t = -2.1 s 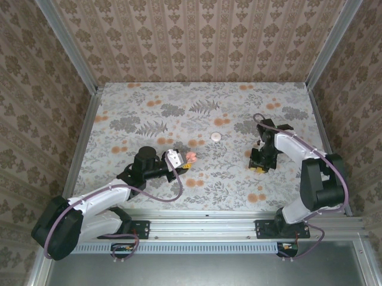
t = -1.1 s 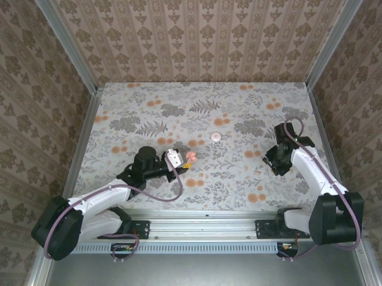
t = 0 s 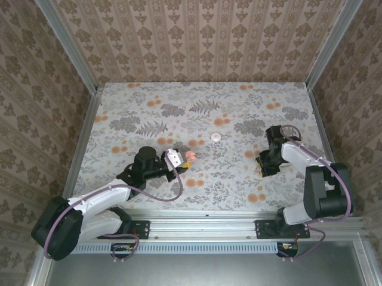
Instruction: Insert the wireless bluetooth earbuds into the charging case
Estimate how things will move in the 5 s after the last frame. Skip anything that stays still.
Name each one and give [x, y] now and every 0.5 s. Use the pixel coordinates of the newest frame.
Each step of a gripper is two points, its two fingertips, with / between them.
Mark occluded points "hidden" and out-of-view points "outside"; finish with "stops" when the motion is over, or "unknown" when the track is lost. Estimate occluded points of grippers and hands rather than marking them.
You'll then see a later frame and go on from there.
pink charging case: [190, 157] [190, 157] [190, 156] [190, 156] [191, 156] [195, 157] [199, 153] [202, 149] [202, 145] stops
pink earbud: [258, 172] [258, 172] [258, 172] [257, 172] [257, 172] hidden hidden hidden [207, 145] [204, 144] [204, 144]
robot's left gripper: [188, 160]/[190, 163] [188, 160]/[189, 163] [188, 160]/[189, 163] [187, 160]/[189, 163] [188, 160]/[189, 163] [191, 161]/[193, 164] [198, 157]/[199, 160] [200, 153]/[202, 155] [202, 149]/[203, 152] stops
robot's right gripper: [259, 167]/[261, 173] [256, 169]/[259, 175] [256, 170]/[258, 175] [257, 172]/[258, 175] [254, 171]/[256, 174] [244, 168]/[246, 170] [229, 155]/[231, 157] [218, 147]/[220, 148] [210, 143]/[212, 144] [205, 142]/[207, 143] [207, 139]/[209, 140]

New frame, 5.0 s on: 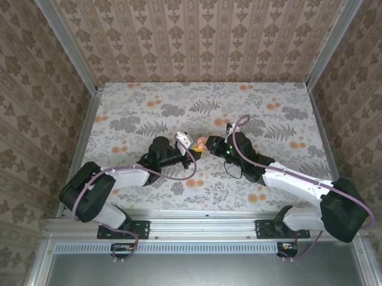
pink charging case: [202, 143] [202, 141] [201, 140] [201, 140] [201, 139] [201, 138] [202, 141] [203, 148] [203, 152] [203, 153] [203, 155]
pink earbud: [204, 144] [204, 142] [203, 141] [203, 141] [202, 140] [203, 139] [204, 142] [205, 150] [204, 154] [204, 155] hidden
robot's left gripper: [202, 147]/[204, 149] [202, 145]/[204, 148] [202, 143]/[204, 146] [202, 144]/[204, 146] [202, 142]/[203, 145] [201, 142]/[203, 145] [202, 143]/[204, 146] [202, 151]/[203, 154] [202, 156]/[203, 160] stops
robot's right gripper: [207, 139]/[209, 140] [206, 138]/[209, 139] [206, 138]/[208, 139] [204, 139]/[208, 140] [204, 138]/[209, 139] [205, 140]/[212, 141] [211, 141]/[219, 140] [213, 156]/[226, 141] [214, 165]/[218, 147] [207, 168]/[208, 151] [204, 166]/[204, 152]

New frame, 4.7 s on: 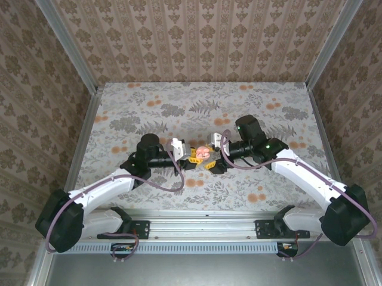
pink charging case: [203, 153] [203, 157] [203, 156] [202, 156] [202, 155] [202, 155] [203, 155] [207, 155] [209, 153] [210, 154] [212, 155]
robot's left gripper: [202, 156]/[202, 160] [202, 157]/[202, 160] [201, 156]/[202, 160] [201, 156]/[202, 160] [201, 156]/[202, 160] [201, 155]/[202, 158] [198, 148]/[201, 159] [179, 136]/[193, 155] [144, 129]/[165, 137] [126, 136]/[146, 134] [122, 140]/[143, 137]
robot's right gripper: [204, 167]/[204, 152] [207, 165]/[206, 152] [208, 165]/[208, 152] [206, 163]/[206, 153] [205, 159]/[205, 154] [205, 157]/[205, 153] [207, 157]/[207, 154] [211, 158]/[211, 155] [214, 156]/[214, 153] [214, 156]/[216, 154] [215, 157]/[217, 156]

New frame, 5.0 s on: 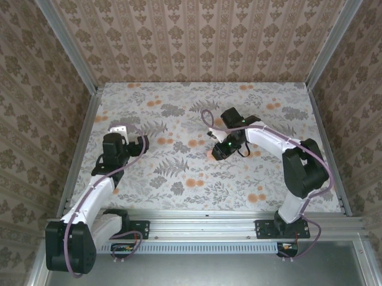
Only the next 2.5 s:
robot's left gripper: [123, 140]/[143, 137] [119, 140]/[140, 137] [115, 140]/[137, 138] [107, 143]/[129, 140] [118, 141]/[139, 142] [113, 135]/[133, 134]
robot's right gripper: [215, 157]/[217, 156] [216, 160]/[219, 159] [220, 159]/[227, 157] [233, 149]/[248, 143] [251, 144]/[271, 139] [248, 140]/[267, 136]

